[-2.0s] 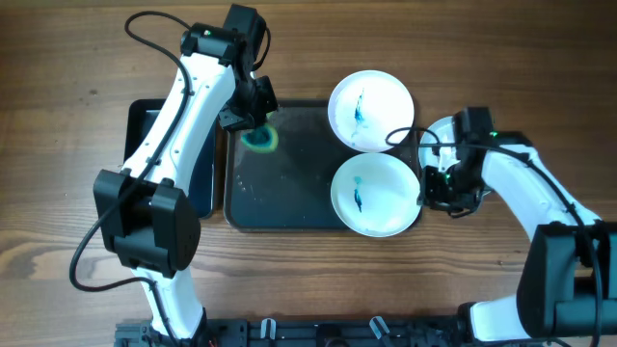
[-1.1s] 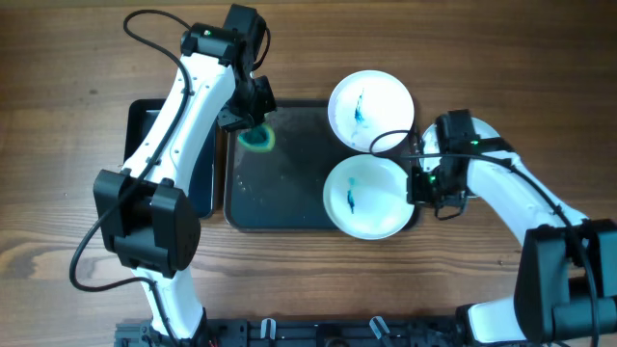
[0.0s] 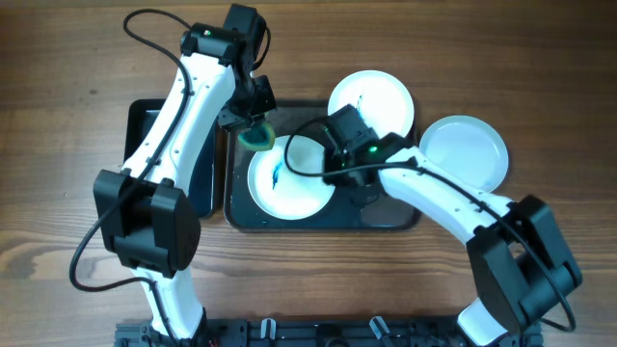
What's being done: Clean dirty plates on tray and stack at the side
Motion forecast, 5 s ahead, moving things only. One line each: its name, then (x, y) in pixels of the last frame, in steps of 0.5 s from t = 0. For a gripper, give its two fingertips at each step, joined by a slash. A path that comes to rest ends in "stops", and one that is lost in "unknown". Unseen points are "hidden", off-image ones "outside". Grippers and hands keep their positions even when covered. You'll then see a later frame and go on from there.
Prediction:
white plate with blue smear: (291, 177) (283, 181) (285, 179) (286, 178) (285, 177) (284, 177) (286, 177) (282, 180) (280, 182) (288, 180) (307, 175)
green and yellow sponge: (255, 136) (255, 144) (271, 171) (285, 188) (288, 184) (271, 187) (286, 185) (289, 189) (276, 191) (255, 181) (243, 161)
robot's left gripper: (256, 123)/(256, 123) (255, 130)/(256, 130) (267, 177)/(267, 177) (282, 179)/(282, 179) (288, 171)/(288, 171) (266, 176)/(266, 176) (300, 175)/(301, 175) (261, 179)/(261, 179) (265, 176)/(265, 175) (286, 183)/(286, 183) (247, 156)/(247, 156)
robot's right gripper: (330, 171)/(343, 172) (326, 182)/(326, 182) (325, 179)/(325, 179) (327, 177)/(327, 177) (326, 177)/(326, 177) (325, 178)/(325, 179) (328, 178)/(329, 178) (321, 181)/(321, 181) stops

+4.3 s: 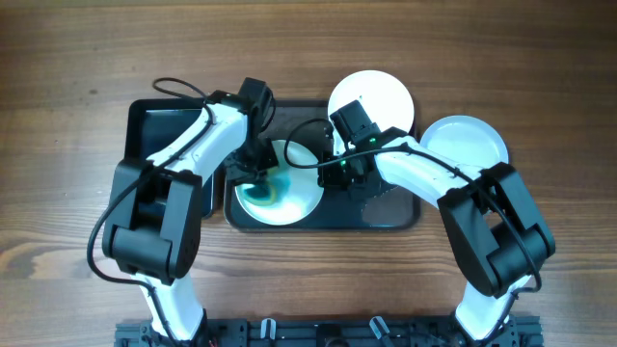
white plate with blue smear: (280, 182) (299, 177) (319, 172) (339, 167) (336, 130) (325, 120) (373, 138) (478, 134) (465, 155) stops
white plate with blue smear: (371, 111) (371, 111) (371, 111) (371, 111) (371, 111) (371, 111) (371, 111) (371, 111) (371, 111) (371, 111) (357, 126)
green and yellow sponge: (259, 189) (247, 169) (236, 150) (224, 130) stops
robot's left gripper: (262, 182)/(262, 182) (262, 172)/(262, 172) (224, 121)/(224, 121) stops
robot's right gripper: (321, 182)/(321, 182) (321, 182)/(321, 182) (332, 187)/(333, 187) (387, 158)/(388, 158) (362, 117)/(363, 117) (354, 123)/(354, 123) (440, 123)/(440, 123) (511, 169)/(512, 169) (505, 173)/(513, 179) (397, 120)/(410, 124) (394, 137)/(404, 141)

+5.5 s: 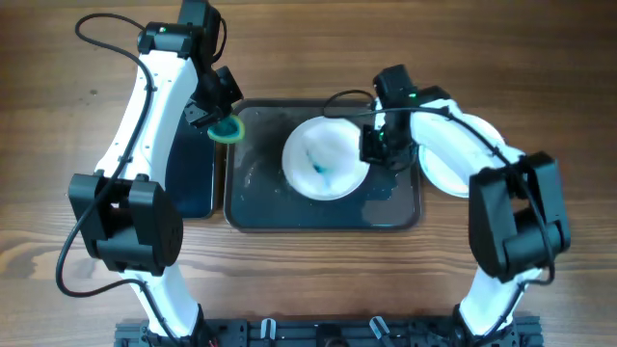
white plate with blue smear: (326, 158) (321, 165) (316, 170) (309, 170) (305, 166) (304, 165) (301, 166) (299, 168) (298, 172) (315, 162) (335, 149)
green and yellow sponge: (226, 129) (232, 126) (237, 125) (247, 136) (287, 173) (301, 174) (306, 165) (304, 172) (297, 188) (282, 178) (264, 161)
robot's left gripper: (223, 115)/(223, 115) (224, 114)/(224, 114) (236, 112)/(236, 112) (243, 122)/(243, 122) (286, 165)/(287, 164) (312, 166)/(312, 166) (273, 156)/(273, 155) (295, 149)/(296, 149) (288, 180)/(288, 180) (272, 152)/(272, 152) (242, 130)/(242, 130)
robot's right gripper: (369, 160)/(369, 160) (358, 172)/(369, 173) (354, 158)/(361, 156) (350, 170)/(350, 170) (346, 170)/(346, 170) (345, 170)/(346, 170) (340, 171)/(340, 171) (341, 172)/(341, 172) (339, 175)/(339, 175) (339, 174)/(340, 174) (360, 178)/(360, 178)

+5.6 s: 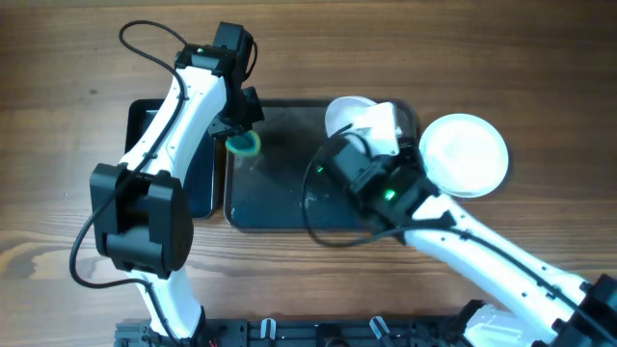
white plate with blue smear: (361, 133) (353, 128) (369, 127) (441, 132) (471, 149) (465, 155) stops
green and yellow sponge: (243, 142) (243, 142) (243, 142) (243, 142) (241, 144) (204, 150) (177, 165) (175, 170) (174, 165) stops
robot's left gripper: (242, 129)/(242, 129) (242, 129)/(242, 129) (241, 129)/(242, 129) (241, 130)/(242, 130) (241, 130)/(242, 130) (199, 129)/(199, 129) (154, 159)/(174, 155) (134, 140)/(187, 130) (137, 136)/(191, 125) stops
robot's right gripper: (405, 137)/(405, 137) (396, 119)/(397, 119) (382, 150)/(382, 150) (525, 153)/(525, 153) (494, 177)/(504, 187) (468, 127)/(504, 145) (452, 130)/(489, 145) (456, 130)/(503, 147) (492, 153)/(553, 164) (485, 131)/(551, 130) (433, 176)/(486, 164)

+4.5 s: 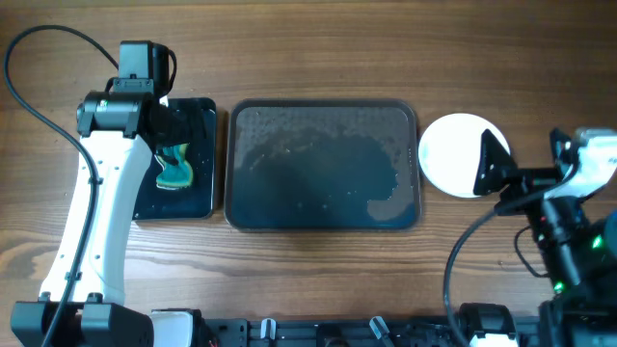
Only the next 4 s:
robot's left gripper: (137, 136)/(191, 125) (137, 136)/(191, 125) (137, 136)/(191, 126) (137, 136)/(191, 126) (116, 94)/(173, 74) (145, 175)/(192, 162) (155, 185)/(205, 180) stops
robot's right gripper: (485, 131)/(551, 130) (433, 176)/(486, 164) (426, 183)/(474, 173) stops

